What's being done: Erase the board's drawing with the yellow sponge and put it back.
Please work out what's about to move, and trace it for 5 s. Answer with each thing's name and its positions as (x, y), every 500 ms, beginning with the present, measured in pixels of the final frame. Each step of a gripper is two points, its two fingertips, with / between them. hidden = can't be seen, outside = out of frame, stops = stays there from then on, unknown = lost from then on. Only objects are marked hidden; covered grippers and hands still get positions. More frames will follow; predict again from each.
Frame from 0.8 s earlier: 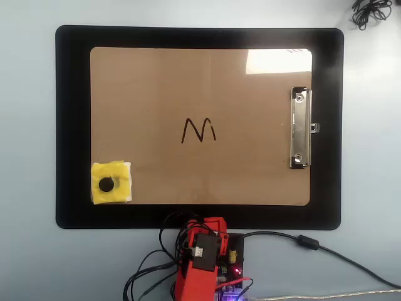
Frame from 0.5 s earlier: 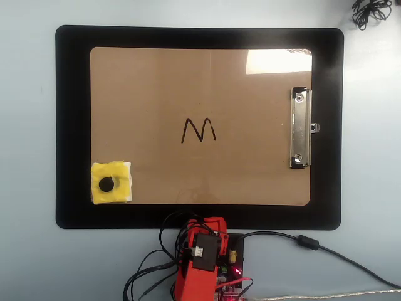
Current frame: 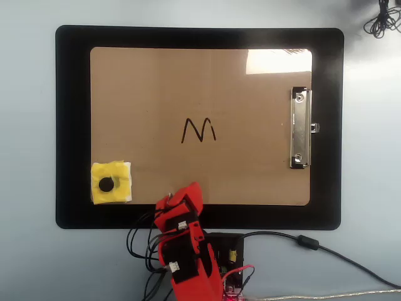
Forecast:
yellow sponge with black knob: (112, 182) (112, 182) (112, 181) (113, 183) (133, 186) (182, 160) (215, 138) (219, 120) (211, 119) (200, 142) (190, 127)
red robot gripper: (170, 195)/(195, 184) (93, 191)/(118, 170) (94, 189)/(115, 168) (98, 177)/(108, 167) (117, 174)/(130, 166) (174, 146)/(186, 144) (212, 124)/(223, 126) (216, 105)/(227, 107) (207, 104)/(218, 105) (195, 128)/(206, 128) (183, 114)/(194, 113)

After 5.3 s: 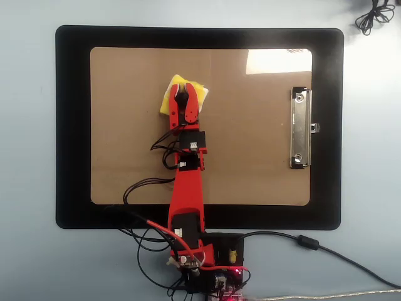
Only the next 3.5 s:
yellow sponge with black knob: (184, 99) (158, 125) (131, 151) (111, 169) (107, 174) stops
red robot gripper: (176, 85)/(187, 83) (147, 111)/(159, 107) (118, 136)/(130, 131) (96, 156)/(109, 149) (86, 166)/(106, 154) (112, 185)/(137, 173) (161, 211)/(182, 204) (190, 227)/(210, 223)

